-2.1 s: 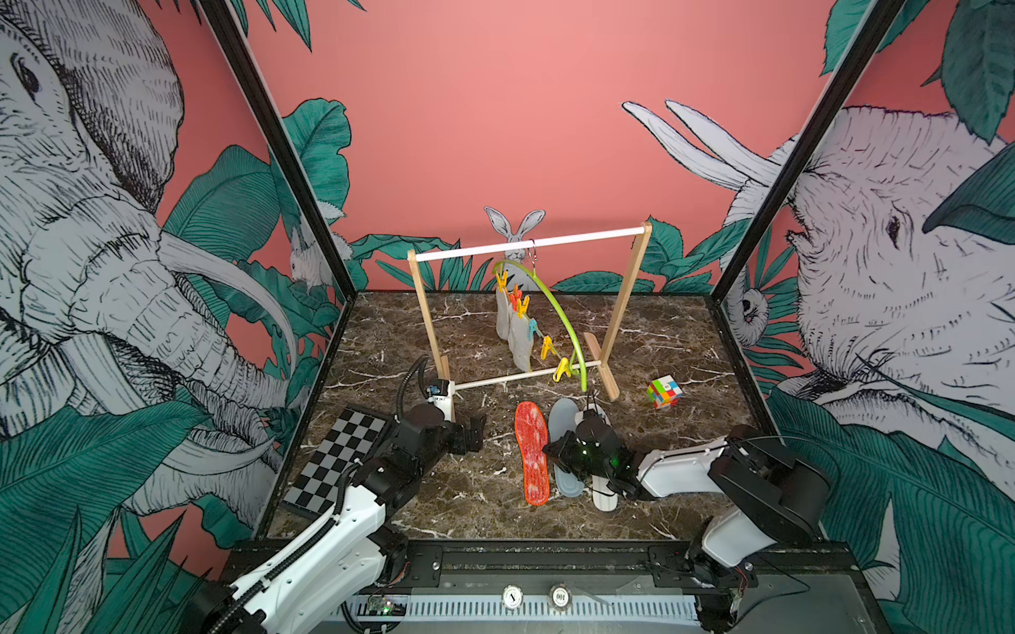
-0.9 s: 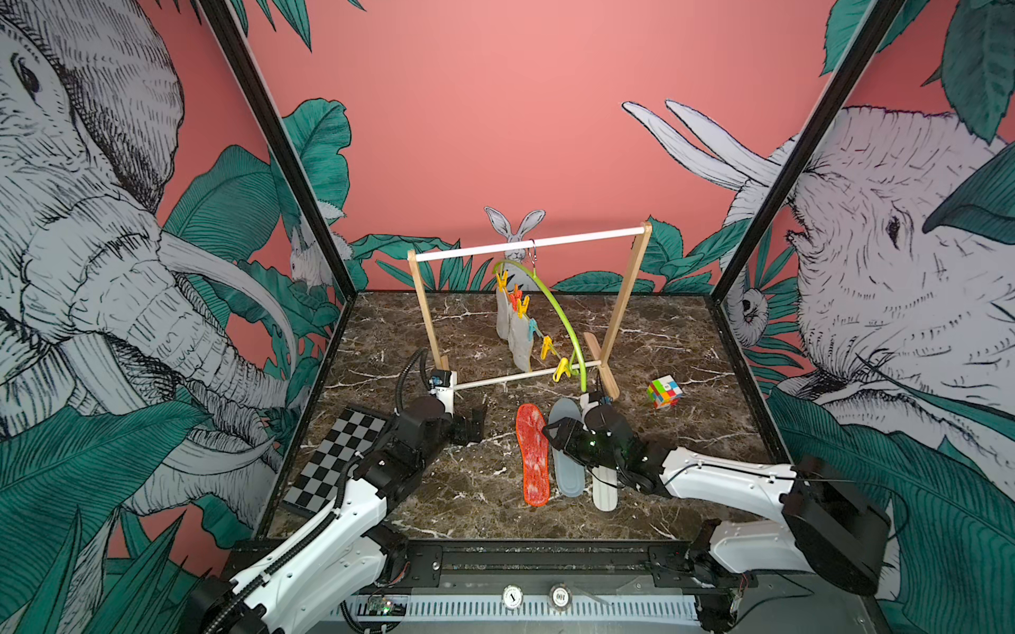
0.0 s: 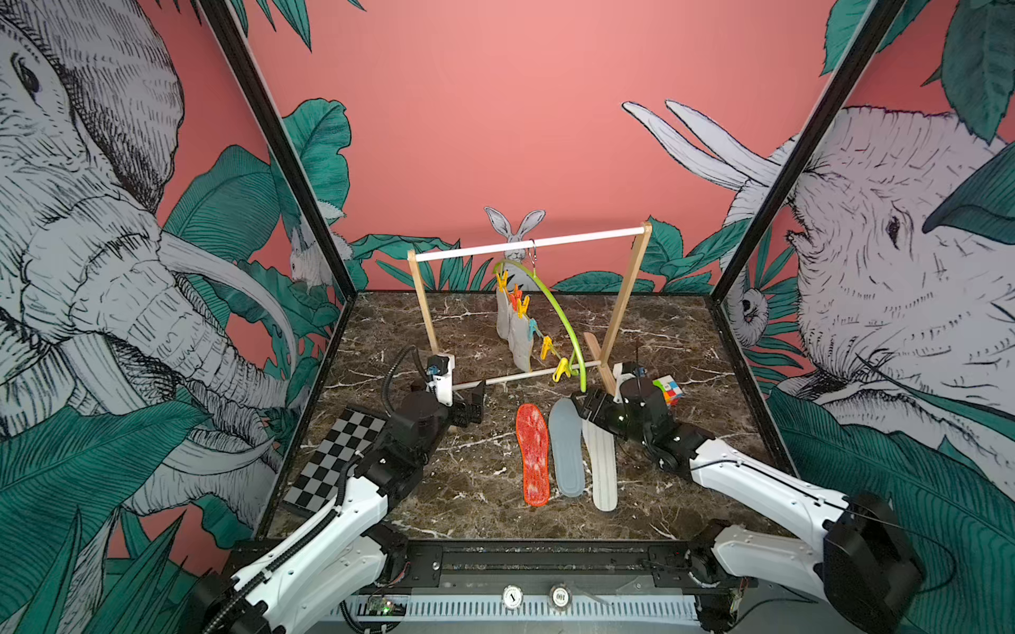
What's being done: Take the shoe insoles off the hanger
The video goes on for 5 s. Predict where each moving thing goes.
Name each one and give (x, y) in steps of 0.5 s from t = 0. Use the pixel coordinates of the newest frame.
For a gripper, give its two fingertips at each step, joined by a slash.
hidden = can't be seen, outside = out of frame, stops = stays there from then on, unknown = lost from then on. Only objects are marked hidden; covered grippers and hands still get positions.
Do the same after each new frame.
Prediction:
robot's left gripper: (443, 374)/(484, 382) (453, 374)/(491, 382) (469, 368)/(504, 377) (483, 365)/(520, 375) (494, 367)/(526, 376) (505, 360)/(535, 366) (506, 362)/(535, 366) (510, 365)/(527, 367) (512, 368)/(516, 369) (501, 366)/(529, 370) (502, 355)/(533, 356)
robot's right gripper: (573, 395)/(594, 406) (580, 385)/(602, 395) (577, 373)/(599, 381) (574, 375)/(598, 382) (580, 374)/(604, 382) (583, 377)/(606, 386) (584, 376)/(607, 386) (584, 376)/(606, 386) (582, 374)/(603, 385) (579, 379)/(599, 391) (579, 382)/(599, 394)

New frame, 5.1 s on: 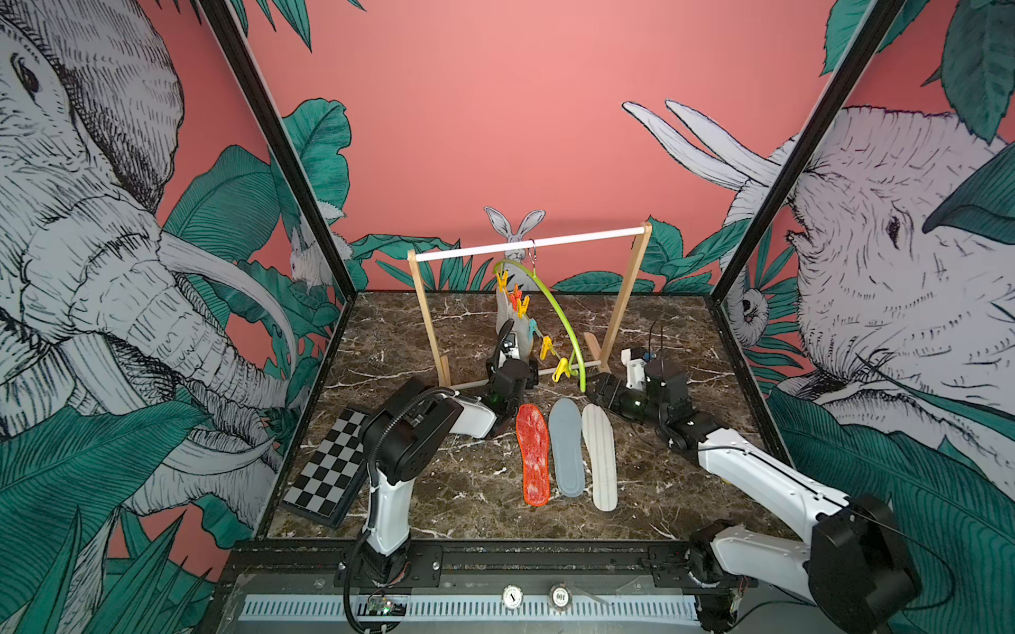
white textured insole: (520, 341) (519, 338) (517, 334) (515, 331) (511, 327) stops
robot's left gripper: (502, 354)/(532, 355) (507, 358)/(521, 358) (507, 363)/(509, 363) (495, 357)/(496, 357) (487, 350)/(489, 350) stops
robot's right gripper: (580, 382)/(599, 394) (580, 381)/(600, 393) (580, 381)/(599, 393) (579, 375)/(595, 388) (571, 334)/(578, 351) (565, 301)/(566, 317) (558, 298)/(559, 312) (547, 300)/(549, 313) stops

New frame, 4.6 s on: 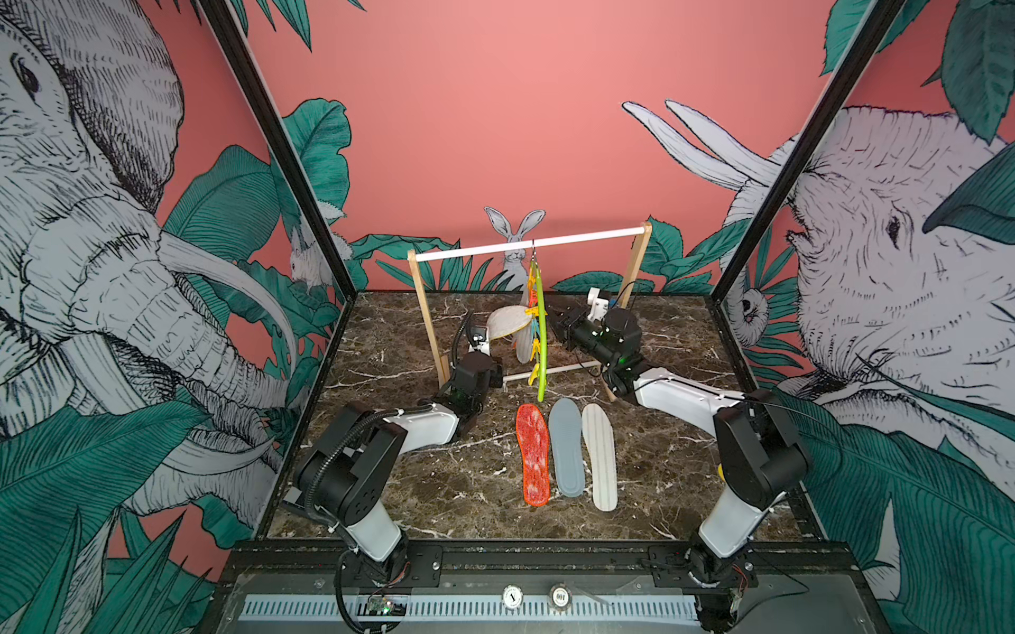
white textured insole: (506, 323) (504, 323) (503, 330) (500, 333) (499, 343) (498, 358) (498, 360) (498, 370) (498, 380) (502, 392) (521, 411)
robot's left gripper: (487, 351)/(488, 351) (486, 350)/(487, 350) (481, 358)/(483, 358) (478, 361)/(479, 361) (474, 366)/(475, 366) (472, 367)/(473, 367) (471, 366)/(472, 366) (468, 369)/(469, 369) (464, 380)/(465, 380) (471, 390)/(472, 390) (494, 403)/(495, 404)
robot's right gripper: (543, 303)/(544, 310) (543, 304)/(543, 309) (542, 305)/(543, 310) (541, 305)/(541, 310) (541, 305)/(541, 309) (539, 303)/(540, 312) (541, 314)/(543, 332) (553, 328)/(557, 346) (562, 347)/(571, 364) (552, 366)/(564, 379) (539, 383)/(545, 392)

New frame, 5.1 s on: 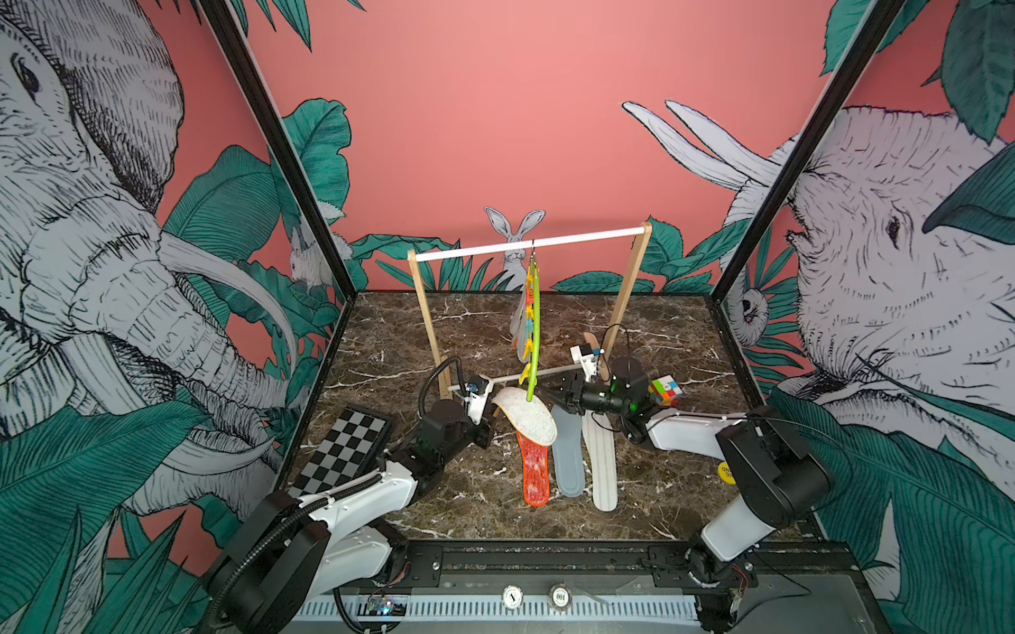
white textured insole: (525, 415) (528, 417) (528, 417) (540, 426) (533, 435) (518, 437) (507, 445) (500, 456) (496, 460) stops
robot's left gripper: (497, 405)/(498, 405) (501, 404)/(502, 405) (487, 398)/(508, 409) (460, 395)/(491, 404) (437, 401)/(471, 404) (436, 401)/(470, 404) (435, 401)/(469, 404) (434, 402)/(467, 405) (432, 403)/(467, 406) (430, 403)/(468, 406) (432, 394)/(474, 398)
robot's right gripper: (536, 384)/(541, 393) (529, 394)/(531, 398) (529, 398)/(529, 399) (540, 407)/(541, 407) (536, 421)/(537, 422) (517, 421)/(518, 421) (513, 434)/(514, 435) (506, 442)/(513, 448) (497, 446)/(505, 453) (500, 440)/(516, 448) (522, 422)/(540, 431)

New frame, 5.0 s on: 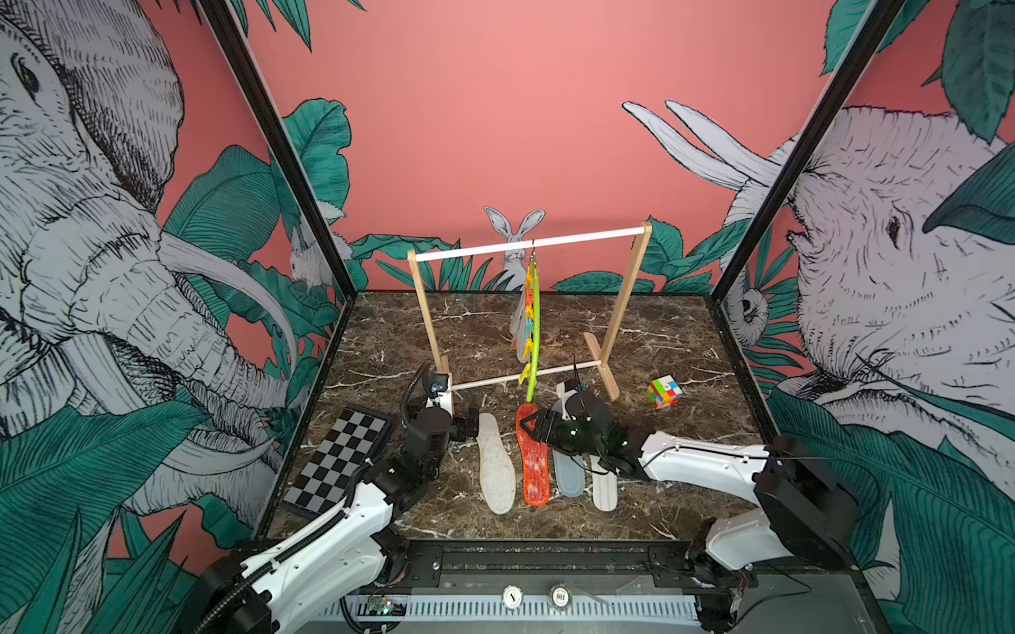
robot's left gripper: (432, 394)/(474, 398) (444, 383)/(485, 389) (446, 375)/(487, 379) (446, 367)/(486, 368) (461, 364)/(499, 367) (482, 361)/(514, 369) (506, 350)/(536, 358) (506, 345)/(536, 348) (507, 348)/(534, 349) (511, 349)/(525, 349) (507, 350)/(510, 350)
robot's right gripper: (522, 422)/(540, 431) (554, 409)/(576, 418) (570, 385)/(595, 392) (580, 375)/(606, 383) (581, 374)/(606, 383) (581, 372)/(605, 382) (584, 374)/(610, 385) (586, 371)/(613, 383) (586, 370)/(611, 382) (584, 366)/(608, 380) (578, 365)/(600, 379)

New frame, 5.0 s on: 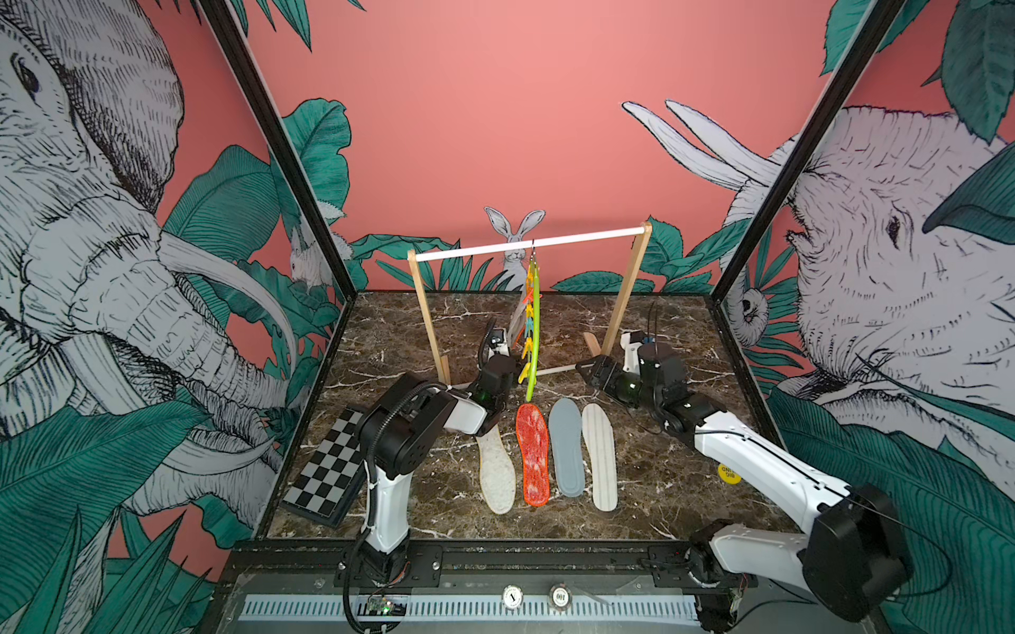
thin white insole: (517, 325) (509, 318) (505, 315) (503, 315) (503, 315) (503, 315) (503, 314) (498, 316) (492, 318) (486, 321) (483, 322)
robot's left gripper: (507, 350)/(510, 350) (499, 347)/(500, 347) (494, 342)/(495, 342) (492, 342)/(492, 342) (492, 341)/(493, 341) (494, 341)/(495, 341) (494, 341)/(495, 341) (494, 341)/(495, 341) (489, 345)/(490, 345) (484, 349)/(485, 349) (483, 351)/(484, 351)
robot's right gripper: (578, 365)/(599, 379) (572, 349)/(586, 364) (563, 322)/(569, 336) (548, 298)/(551, 317) (540, 295)/(543, 311) stops

